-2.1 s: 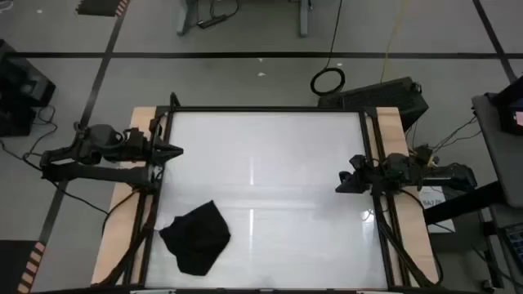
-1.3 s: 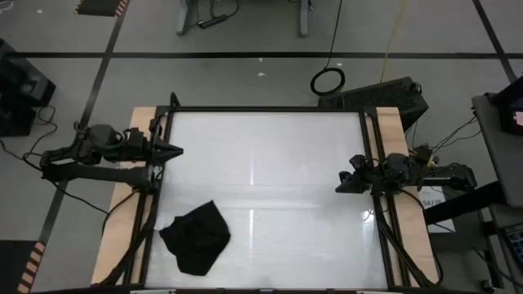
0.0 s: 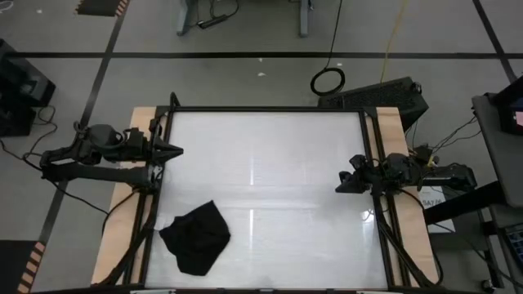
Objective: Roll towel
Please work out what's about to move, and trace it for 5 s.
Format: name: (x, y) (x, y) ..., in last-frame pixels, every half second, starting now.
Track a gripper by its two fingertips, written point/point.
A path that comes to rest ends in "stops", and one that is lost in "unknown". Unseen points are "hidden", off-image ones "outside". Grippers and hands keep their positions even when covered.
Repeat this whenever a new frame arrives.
robot's right gripper: (336, 191)/(336, 191) (336, 191)/(336, 191) (336, 191)/(336, 191) (336, 191)/(336, 191) (335, 190)/(335, 190) (328, 165)/(328, 165) (324, 159)/(324, 159) (319, 155)/(319, 155) (269, 174)/(269, 174) (238, 212)/(236, 207) (228, 240)/(223, 229)

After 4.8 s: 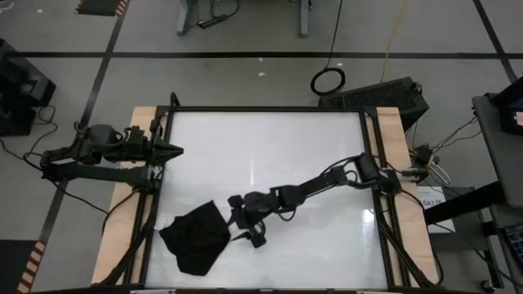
black towel: (196, 238) (197, 237) (204, 228) (232, 207) (252, 197) (252, 195) (252, 193) (253, 179) (245, 163) (250, 163) (252, 154)
robot's left gripper: (185, 150)/(185, 152) (185, 150)/(185, 152) (186, 150)/(185, 153) (211, 154)/(211, 156) (237, 161)/(237, 169) (252, 171)/(251, 179) (252, 177)/(252, 177) (248, 152)/(248, 152) (230, 142)/(230, 142) (238, 140)/(238, 140) (252, 130)/(252, 130)
robot's right gripper: (230, 238)/(224, 227) (225, 238)/(221, 228) (230, 218)/(230, 218) (260, 195)/(260, 195) (276, 199)/(276, 199) (276, 201)/(276, 201) (276, 200)/(276, 200) (280, 178)/(280, 178) (300, 165)/(301, 154) (285, 194)/(282, 182) (270, 200)/(268, 191)

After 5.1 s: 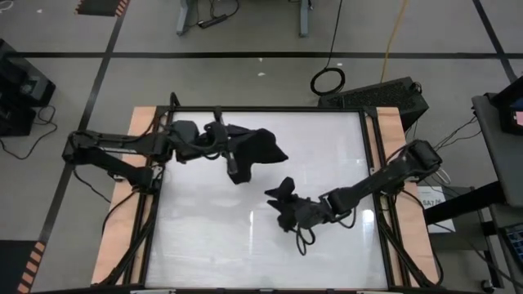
black towel: (252, 152) (280, 158) (268, 169) (270, 181) (289, 196) (294, 202) (294, 201) (290, 198) (263, 185) (259, 191) (269, 182)
robot's left gripper: (257, 132)/(257, 132) (271, 136)/(271, 136) (265, 140)/(265, 140) (246, 140)/(247, 145) (257, 168)/(256, 181) (289, 192)/(289, 204) (302, 196)/(303, 207) (294, 186)/(294, 186) (241, 142)/(241, 142) (213, 166)/(213, 166) (216, 130)/(216, 130)
robot's right gripper: (268, 201)/(265, 192) (263, 186)/(264, 181) (272, 192)/(272, 192) (305, 173)/(305, 173) (304, 163)/(304, 163) (306, 167)/(306, 167) (306, 167)/(306, 167) (308, 168)/(308, 168) (315, 182)/(315, 182) (322, 216)/(322, 216) (325, 177)/(325, 177)

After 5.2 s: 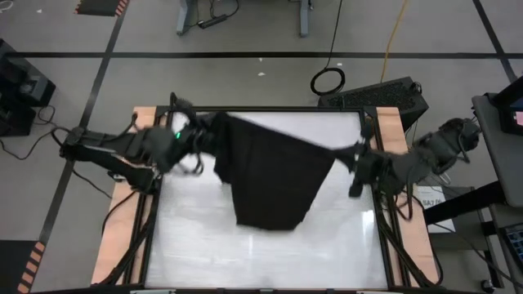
black towel: (272, 171) (283, 163) (291, 174) (296, 198) (297, 203) (288, 193) stops
robot's left gripper: (224, 105)/(224, 105) (228, 118)/(228, 118) (234, 181)/(234, 182) (230, 186)/(227, 192) (265, 193)/(262, 200) (255, 171)/(251, 176) (258, 173)/(256, 179) (258, 207)/(253, 213) (256, 216)/(255, 217) (260, 213)/(257, 217) (256, 216)/(254, 219)
robot's right gripper: (328, 151)/(328, 151) (330, 164)/(330, 164) (307, 247)/(307, 247) (308, 266)/(303, 259) (312, 240)/(310, 231) (300, 228)/(299, 221) (297, 211)/(297, 204) (295, 209)/(295, 202) (294, 206)/(294, 199) (294, 203)/(294, 197) (293, 201)/(293, 194)

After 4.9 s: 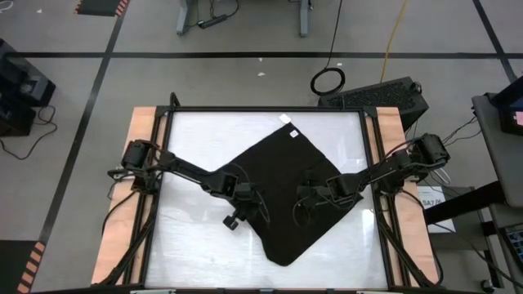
black towel: (285, 190) (284, 191) (281, 191) (280, 194) (280, 194) (280, 194) (280, 194) (280, 194) (279, 194) (277, 190) (273, 181)
robot's left gripper: (256, 216)/(253, 220) (255, 217)/(255, 217) (244, 221)/(244, 221) (239, 229)/(238, 233) (245, 214)/(243, 222) (272, 246)/(267, 255) (280, 259)/(271, 270) (282, 266)/(274, 276) (279, 259)/(276, 263) (277, 253)/(276, 253) (253, 212)/(253, 212)
robot's right gripper: (293, 201)/(293, 195) (294, 200)/(294, 194) (298, 195)/(299, 189) (298, 195)/(299, 189) (296, 189)/(297, 182) (322, 198)/(322, 191) (341, 202)/(344, 193) (346, 202)/(351, 193) (343, 204)/(345, 199) (340, 204)/(340, 203) (321, 179)/(321, 179)

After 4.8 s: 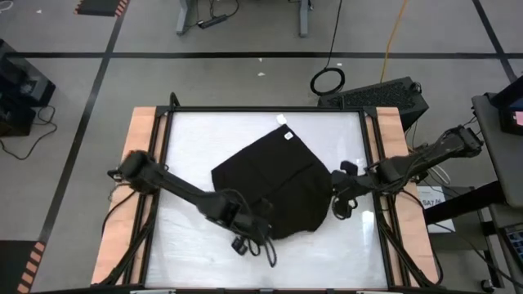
black towel: (275, 185) (269, 174) (266, 153) (271, 117) (274, 123) (275, 154) (275, 185) (278, 196) (277, 185) (276, 174) (276, 168)
robot's left gripper: (268, 231)/(268, 231) (232, 184)/(232, 184) (219, 133)/(219, 133) (207, 80)/(207, 80) (219, 88)/(219, 88) (227, 172)/(227, 172) (230, 214)/(230, 214) (230, 228)/(230, 228) (240, 180)/(240, 180) (238, 153)/(238, 153) (236, 146)/(237, 149)
robot's right gripper: (328, 193)/(328, 193) (321, 160)/(321, 160) (325, 121)/(325, 121) (338, 76)/(339, 76) (328, 91)/(328, 91) (332, 181)/(332, 181) (327, 225)/(327, 225) (330, 244)/(330, 244) (318, 200)/(318, 200) (317, 165)/(317, 165) (318, 150)/(319, 147)

